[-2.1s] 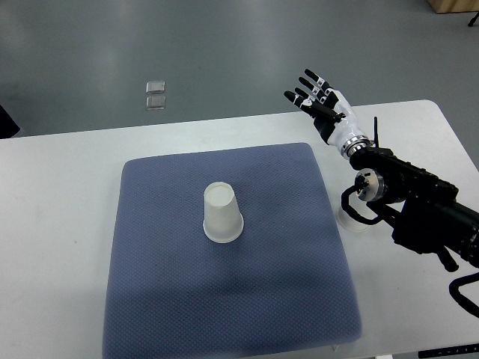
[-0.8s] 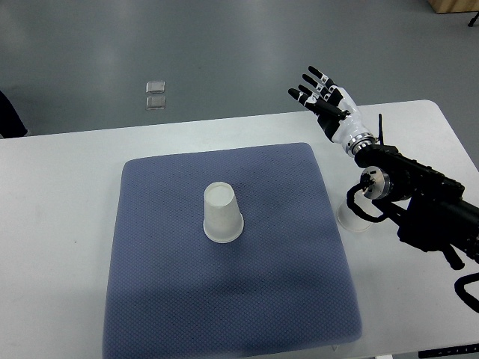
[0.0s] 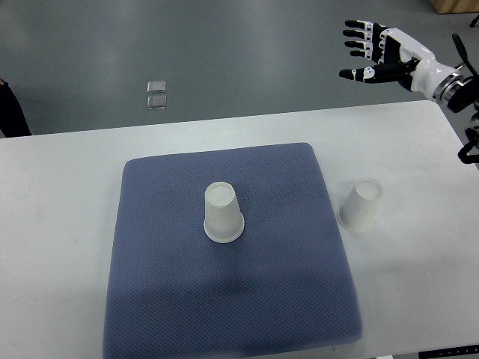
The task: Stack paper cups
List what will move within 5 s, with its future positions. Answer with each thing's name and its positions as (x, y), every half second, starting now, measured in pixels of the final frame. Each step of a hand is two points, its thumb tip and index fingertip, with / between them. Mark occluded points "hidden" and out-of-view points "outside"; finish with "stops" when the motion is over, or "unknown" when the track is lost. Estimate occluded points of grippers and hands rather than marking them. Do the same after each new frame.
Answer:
white paper cup: (360, 206) (360, 206) (360, 206) (360, 206) (360, 206) (359, 206) (358, 207) (354, 185) (324, 162) (276, 152) (233, 168)
black and white robot hand: (341, 74)/(346, 23) (395, 157)/(355, 111) (392, 182)/(342, 147) (387, 202)/(338, 170) (382, 221)/(334, 194) (376, 217)/(338, 197) (369, 213)/(342, 200) (364, 190)/(339, 179) (335, 165)/(308, 156) (287, 154)/(257, 149) (244, 169)/(212, 166)

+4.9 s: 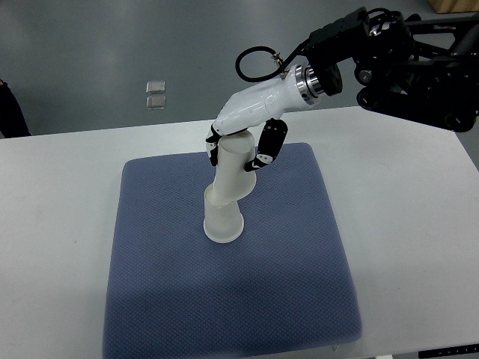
white paper cup: (234, 166) (225, 175) (225, 177) (223, 174) (224, 177) (225, 181) (223, 184) (222, 186) (222, 201) (222, 209) (222, 209)
black and white robot hand: (245, 168)/(214, 165) (235, 177)/(204, 174) (237, 178)/(207, 176) (235, 175)/(204, 174) (236, 179)/(206, 177) (239, 182)/(205, 178) (242, 184)/(198, 175) (244, 179)/(194, 167) (236, 183)/(183, 167) (231, 143)/(186, 107) (250, 76)/(230, 24)

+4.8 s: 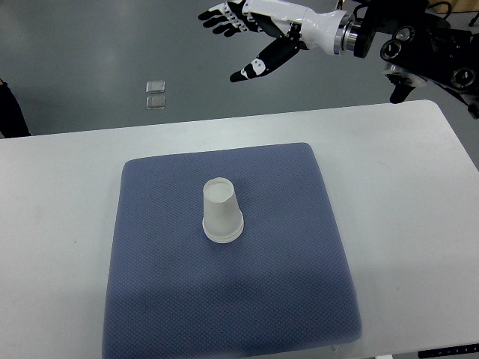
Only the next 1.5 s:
black and white robot hand: (231, 79)/(200, 17) (278, 73)/(276, 35) (306, 78)/(320, 51) (306, 93)/(317, 61)

